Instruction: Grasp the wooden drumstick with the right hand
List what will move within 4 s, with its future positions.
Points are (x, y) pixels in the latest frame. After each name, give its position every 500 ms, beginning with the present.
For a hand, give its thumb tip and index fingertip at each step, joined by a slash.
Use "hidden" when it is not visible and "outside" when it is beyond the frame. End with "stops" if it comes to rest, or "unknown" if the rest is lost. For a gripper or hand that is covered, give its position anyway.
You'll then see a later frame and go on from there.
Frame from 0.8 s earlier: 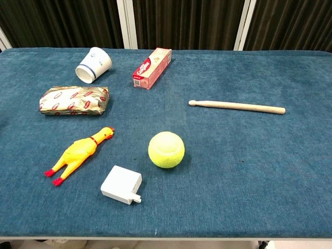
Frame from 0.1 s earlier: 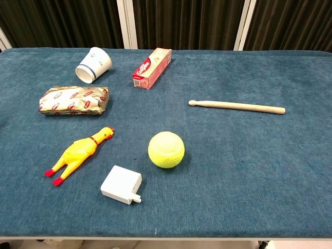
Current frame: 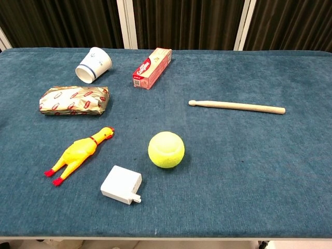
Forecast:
wooden drumstick: (237, 106) (237, 106) (237, 106) (237, 106) (237, 106) (237, 106) (237, 106) (237, 106) (237, 96)
right robot hand: outside (327, 88)/(313, 70) (259, 105)/(246, 86) (238, 106)/(229, 92) (230, 106)/(226, 98) (228, 107)/(226, 101) (227, 108)/(224, 101) (224, 109)/(222, 102) (224, 98)/(222, 90)

